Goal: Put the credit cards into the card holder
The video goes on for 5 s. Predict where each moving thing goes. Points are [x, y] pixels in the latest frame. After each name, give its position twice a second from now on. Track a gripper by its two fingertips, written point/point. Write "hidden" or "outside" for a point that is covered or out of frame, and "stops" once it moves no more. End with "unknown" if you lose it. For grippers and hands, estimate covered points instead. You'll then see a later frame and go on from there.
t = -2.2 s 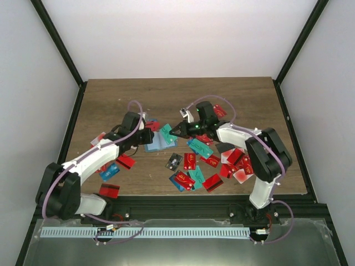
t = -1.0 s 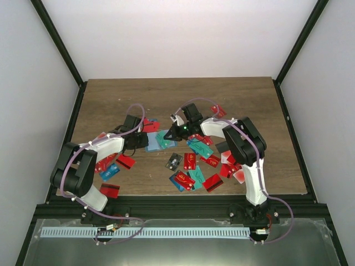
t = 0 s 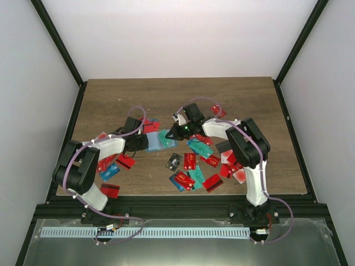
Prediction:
teal credit card: [165, 139] [165, 139] [163, 138] [161, 137] [161, 137] [160, 136] [158, 137] [155, 138] stops
robot's right gripper: [166, 137]/[166, 137] [166, 139]/[166, 139] [164, 138]/[164, 138] [161, 136]/[161, 136] [161, 136]/[161, 136] [161, 135]/[161, 135] [160, 135]/[160, 135] [157, 138]/[157, 138] [155, 139]/[160, 139] [158, 135]/[162, 135] [161, 136]/[161, 136]

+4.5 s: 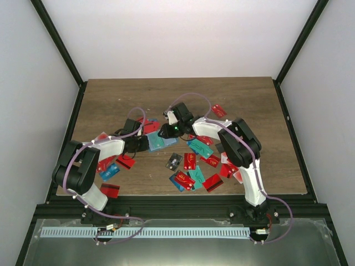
teal credit card: [204, 150] [204, 150] [204, 150] [204, 150] [204, 150] [204, 150] [204, 150] [203, 150] [202, 149] [201, 147] [199, 144]
robot's left gripper: [146, 145]/[146, 145] [146, 145]/[146, 145] [146, 145]/[146, 145] [146, 145]/[146, 145] [145, 144]/[145, 144] [164, 145]/[165, 145] [190, 148]/[191, 148] [196, 149]/[196, 149] [195, 149]/[195, 150] [195, 149]/[195, 149] [191, 148]/[193, 149]
robot's right gripper: [158, 135]/[162, 135] [161, 136]/[161, 136] [160, 137]/[160, 137] [154, 139]/[154, 139] [156, 137]/[157, 137] [197, 141]/[203, 142] [208, 146]/[213, 149] [209, 146]/[215, 149] [208, 148]/[213, 150] [209, 148]/[210, 148] [208, 145]/[208, 145]

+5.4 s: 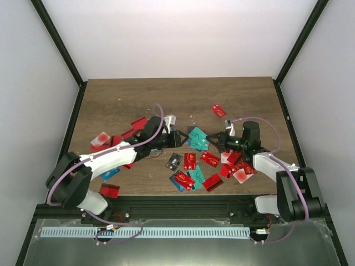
teal credit card: [198, 136] [190, 128] [188, 126] [182, 125] [158, 129] [152, 137] [154, 138] [156, 137] stops
robot's left gripper: [181, 138]/[188, 137] [184, 134]/[188, 132] [186, 131]/[187, 130] [184, 129]/[184, 129] [158, 132]/[158, 132] [152, 140]/[152, 140] [154, 140]/[154, 140] [156, 139]/[156, 139] [158, 138]/[158, 138] [157, 141]/[157, 141] [158, 142]/[158, 142]
robot's right gripper: [207, 138]/[207, 138] [200, 131]/[200, 131] [197, 129]/[197, 129] [195, 130]/[195, 132] [185, 124]/[188, 126] [174, 129]/[177, 130] [171, 129]/[174, 130] [171, 133]/[174, 134] [173, 136]/[174, 136] stops

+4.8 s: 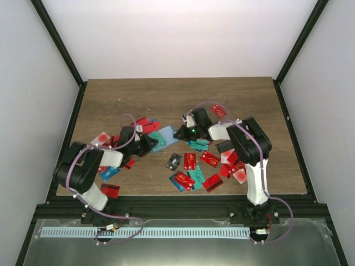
teal credit card: [158, 139] [159, 139] [161, 139] [163, 138] [164, 138] [165, 137] [167, 138] [169, 138] [168, 139] stops
robot's left gripper: [157, 141]/[157, 141] [159, 141]/[159, 141] [161, 139]/[161, 139] [163, 139]/[163, 139] [164, 139]/[164, 139] [165, 139]/[165, 139] [165, 139]/[165, 139] [166, 139]/[166, 139] [161, 142]/[165, 138] [156, 141]/[161, 139] [158, 141]/[159, 140]
robot's right gripper: [174, 137]/[174, 137] [174, 137]/[174, 137] [173, 135]/[176, 136] [174, 127]/[176, 127] [174, 129]/[175, 129] [173, 130]/[174, 130] [173, 130]/[174, 130] [174, 131]/[174, 131] [174, 132]/[175, 132] [173, 128]/[175, 128] [170, 143]/[173, 144]

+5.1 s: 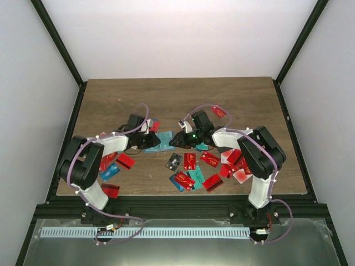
blue card holder: [159, 142] [159, 142] [159, 142] [159, 142] [159, 142] [160, 142] [159, 143] [152, 143] [151, 143] [149, 142] [148, 142]
teal credit card: [152, 143] [152, 143] [152, 143] [152, 143] [153, 144] [153, 144] [152, 145] [145, 143] [143, 143] [141, 143] [139, 144]
teal credit card: [166, 141] [166, 141] [166, 141] [166, 140] [167, 139] [166, 138] [160, 139] [146, 141] [143, 142] [141, 143] [139, 143]
robot's left gripper: [158, 142]/[160, 141] [160, 144]/[161, 144] [160, 144]/[161, 144] [161, 144]/[161, 144] [162, 145]/[162, 145] [162, 144]/[162, 144] [155, 140]/[155, 140] [145, 144]/[145, 144] [138, 143]/[138, 142] stops
robot's right gripper: [169, 144]/[172, 145] [167, 141]/[170, 141] [168, 142]/[172, 143] [168, 143]/[174, 144] [167, 141]/[172, 142] [162, 140]/[167, 140] [157, 139]/[162, 140] [147, 143]/[153, 143] [144, 137]/[152, 137] [139, 136]/[146, 136] [136, 137]/[143, 137]

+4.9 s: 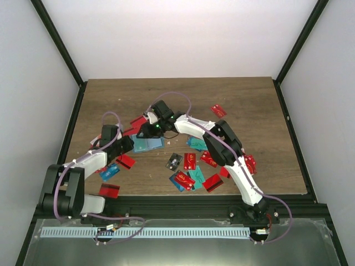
teal credit card: [139, 144] [139, 144] hidden hidden hidden [123, 146] stops
robot's left gripper: [132, 142]/[133, 142] [142, 143]/[142, 143] [146, 143]/[146, 143] [131, 142]/[132, 141] [136, 149]/[139, 148] [168, 165]/[171, 165] [177, 174]/[180, 174] [182, 164]/[183, 164] [185, 167]/[186, 167] [186, 168]/[186, 168] [186, 164]/[186, 164]
robot's right gripper: [137, 137]/[144, 137] [137, 138]/[143, 138] [137, 139]/[144, 140] [135, 139]/[141, 141] [145, 137]/[152, 137] [185, 171]/[195, 172] [187, 173]/[198, 174] [192, 160]/[202, 163] [193, 158]/[202, 161] [191, 157]/[200, 160] [190, 155]/[199, 158]

